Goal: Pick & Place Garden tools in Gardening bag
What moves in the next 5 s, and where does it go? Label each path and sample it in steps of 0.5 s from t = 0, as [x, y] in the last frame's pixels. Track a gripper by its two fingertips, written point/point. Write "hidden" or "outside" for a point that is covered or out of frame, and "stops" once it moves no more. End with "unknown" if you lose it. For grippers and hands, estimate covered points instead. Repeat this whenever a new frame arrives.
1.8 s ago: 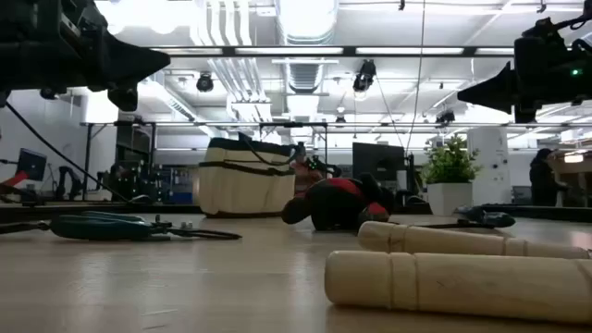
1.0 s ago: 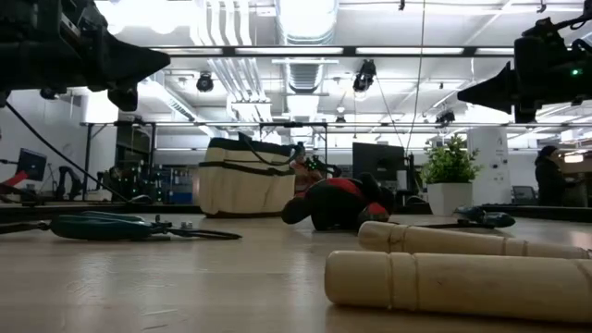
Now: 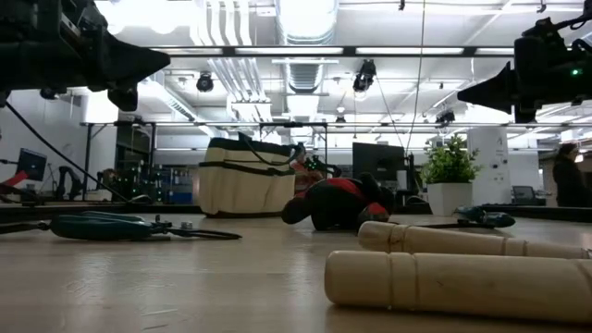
robot's right gripper: [455, 98]/[456, 98] [456, 98]/[456, 98] [455, 98]/[455, 98] [455, 98]/[456, 98] [455, 94]/[455, 94] [455, 71]/[455, 71] [441, 78]/[441, 78] [409, 84]/[409, 84] [359, 118]/[360, 121] [339, 176]/[341, 173] [328, 212]/[329, 209]

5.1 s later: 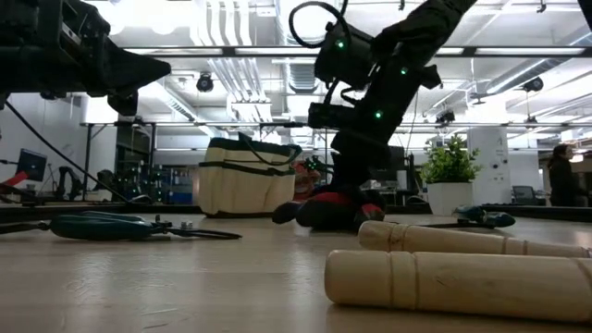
red and black gloves: [332, 210] [307, 188] [270, 115] [264, 129] [261, 141] hidden hidden hidden hidden hidden hidden
beige and green gardening bag: [247, 178] [247, 178] [247, 178] [247, 178] [247, 178] [247, 178] [247, 178] [248, 178] [251, 178] [259, 176] [271, 170]
robot's right gripper: [329, 213]/[329, 211] [299, 165]/[299, 165] [272, 95]/[272, 95] [268, 91]/[268, 91] [261, 129]/[262, 129] [250, 129]/[257, 129] [253, 139]/[255, 138] [257, 146]/[258, 144] [259, 153]/[260, 153] [270, 149]/[270, 149] [271, 127]/[271, 127]

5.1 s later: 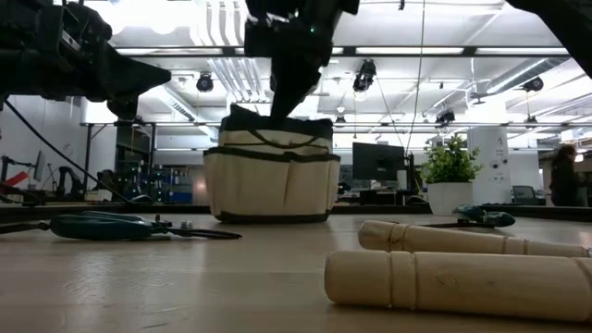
green-handled garden snips: [485, 217] [485, 217] [485, 217] [485, 217] [485, 217] [485, 217] [485, 217] [483, 218] [472, 209] [454, 194] [401, 115]
robot's right gripper: [270, 125]/[270, 125] [268, 119]/[268, 119] [261, 89]/[262, 92] [335, 86]/[330, 92] [419, 112]/[408, 111] [494, 180]/[477, 176] [517, 212]/[498, 208] [509, 224]/[491, 220] [496, 232]/[488, 229] [451, 208]/[447, 206] [389, 98]/[388, 98]

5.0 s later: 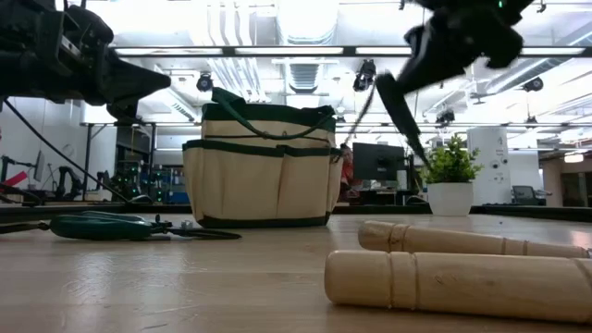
green-handled garden snips: [401, 115] [376, 76] [359, 74] [344, 82] [339, 107] [338, 114] [336, 113] [336, 124] [338, 131] stops
robot's right gripper: [389, 98]/[388, 98] [367, 38]/[367, 39] [356, 45]/[356, 46] [341, 53]/[342, 54] [335, 78]/[336, 78] [333, 85]/[334, 86] [332, 81]/[333, 82] [332, 98]/[333, 99] [333, 106]/[336, 109] [322, 85]/[328, 91] [324, 56]/[329, 65]

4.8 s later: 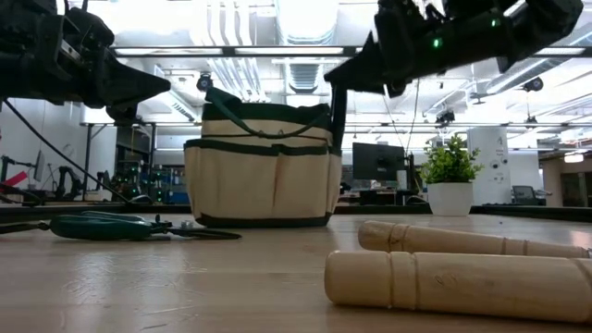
green-handled pruning shears: [135, 228] [135, 228] [135, 228] [135, 228] [135, 228] [135, 228] [135, 228] [134, 228] [132, 228] [141, 182] [168, 149]
robot's left gripper: [168, 87]/[168, 87] [168, 87]/[168, 87] [168, 88]/[168, 87] [168, 87]/[168, 87] [170, 76]/[170, 75] [141, 95]/[139, 93] [95, 178]/[74, 175] [87, 235]/[66, 242] [85, 238]/[76, 241] [72, 178]/[59, 173] [125, 122]/[121, 111]
robot's right gripper: [323, 80]/[329, 86] [321, 35]/[323, 46] [325, 7]/[325, 25] outside/[347, 4] [366, 15]/[356, 36] [375, 65]/[369, 76] [372, 68]/[368, 76] [369, 62]/[366, 69] [368, 55]/[364, 64] [365, 22]/[360, 33] [288, 12]/[285, 25]

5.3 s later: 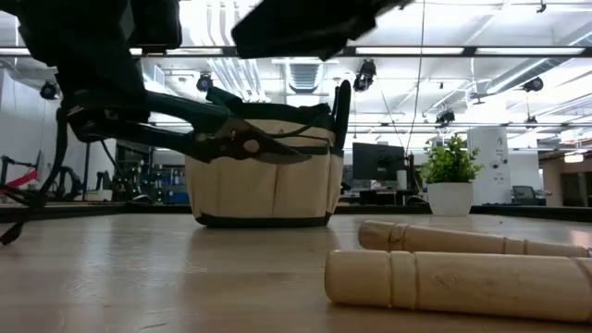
green-handled pruning shears: [185, 130] [192, 126] [204, 111] [222, 116] [240, 121] [209, 17] hidden hidden hidden hidden [146, 3]
robot's left gripper: [141, 112]/[138, 100] [155, 109]/[153, 97] [162, 92]/[160, 78] [170, 73]/[163, 50] outside outside outside outside outside outside outside
robot's right gripper: [235, 40]/[239, 52] [187, 85]/[196, 86] [186, 101]/[191, 100] [200, 111]/[201, 110] [226, 124]/[227, 123] outside outside outside outside outside outside/[198, 6]

